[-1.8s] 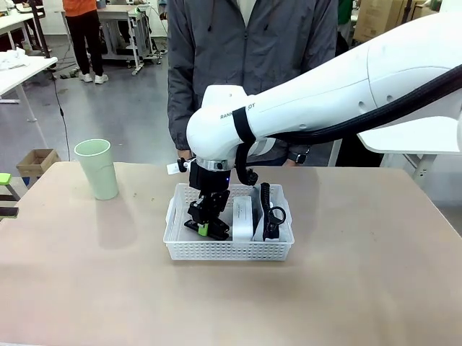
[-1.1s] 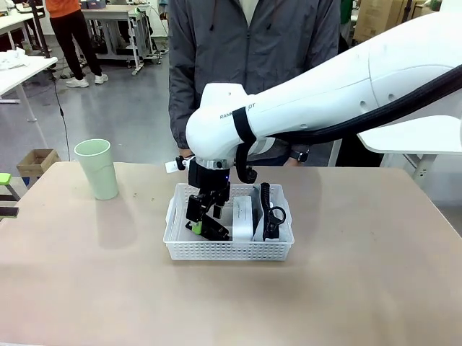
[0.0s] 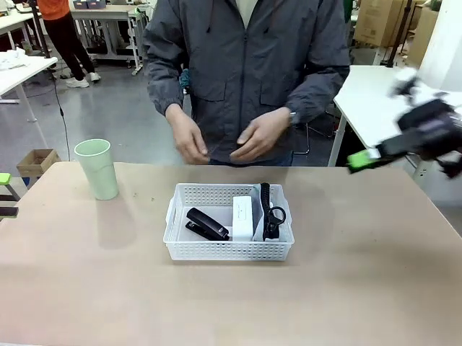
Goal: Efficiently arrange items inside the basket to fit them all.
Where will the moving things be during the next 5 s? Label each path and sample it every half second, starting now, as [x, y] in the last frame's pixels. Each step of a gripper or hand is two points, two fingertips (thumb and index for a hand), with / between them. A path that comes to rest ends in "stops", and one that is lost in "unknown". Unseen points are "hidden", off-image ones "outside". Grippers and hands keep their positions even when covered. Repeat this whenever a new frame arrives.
black stapler: [207, 224] [209, 225] [219, 223] [227, 221] stops
hand on the left: [206, 152]/[209, 160] [201, 213]/[200, 229] [204, 185]/[205, 196] [203, 162]/[205, 170] [187, 166]/[186, 175] [175, 169]/[172, 180] [178, 168]/[174, 178] [183, 168]/[178, 178] [195, 167]/[191, 177] [207, 167]/[203, 177] [209, 167]/[204, 177]
hand on the right: [238, 142]/[231, 156] [197, 187]/[200, 218] [213, 163]/[210, 188] [229, 146]/[223, 166] [248, 160]/[249, 173] [262, 168]/[266, 178] [263, 169]/[267, 180] [268, 169]/[271, 180] [279, 169]/[282, 179] [289, 169]/[292, 179] [292, 170]/[295, 180]
robot's left gripper: [7, 182]/[17, 211] [8, 182]/[17, 212] [8, 182]/[17, 212] [8, 182]/[17, 212] [8, 182]/[17, 212] [8, 183]/[17, 212] [27, 178]/[24, 202] [21, 154]/[19, 176] [31, 160]/[25, 178] [33, 160]/[25, 176] [56, 173]/[41, 161]
robot's right gripper: [355, 171]/[362, 161] [417, 190]/[443, 171] [418, 175]/[446, 159] stops

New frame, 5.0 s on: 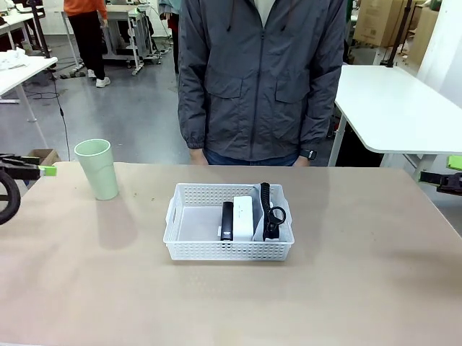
light green cup: [97, 169] [97, 169] [97, 169] [98, 169] [99, 168] [99, 167] [100, 167] [102, 166] [98, 170] [88, 178] [69, 188]
robot's left gripper: [56, 173]/[41, 161] [74, 188]/[65, 166] [73, 184]/[63, 162] [85, 189]/[76, 170] [98, 192]/[90, 174] [108, 189]/[101, 171] [111, 178]/[105, 162] [115, 172]/[111, 157] [116, 167]/[114, 160] [113, 170]/[111, 160] [79, 194]/[83, 184]

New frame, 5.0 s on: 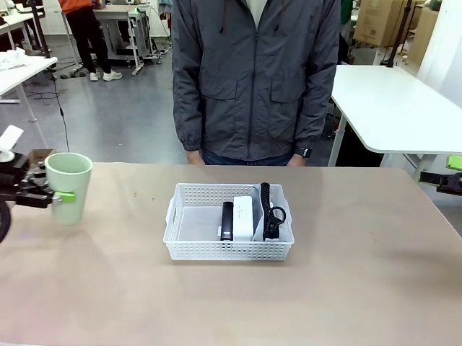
light green cup: [69, 188] [58, 188] [58, 186] [97, 173] [139, 164] [180, 173] [186, 177] [187, 183] [196, 210] [200, 207] [202, 208]
robot's left gripper: [79, 194]/[83, 184] [58, 198]/[67, 178] [58, 200]/[67, 180] [92, 192]/[97, 180] [153, 155]/[145, 161] [202, 166]/[189, 184] [204, 165]/[192, 185] [205, 168]/[186, 189] [217, 202]/[188, 211] [222, 196]/[193, 204] [220, 203]/[191, 210]

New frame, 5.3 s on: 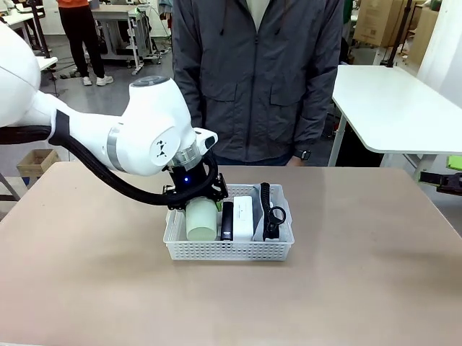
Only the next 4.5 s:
robot's left gripper: [219, 210]/[190, 215] [218, 211]/[189, 214] [219, 212]/[188, 214] [220, 212]/[187, 215] [220, 195]/[186, 201] [178, 173]/[154, 196] [30, 161]/[54, 193] [7, 171]/[38, 200] stops

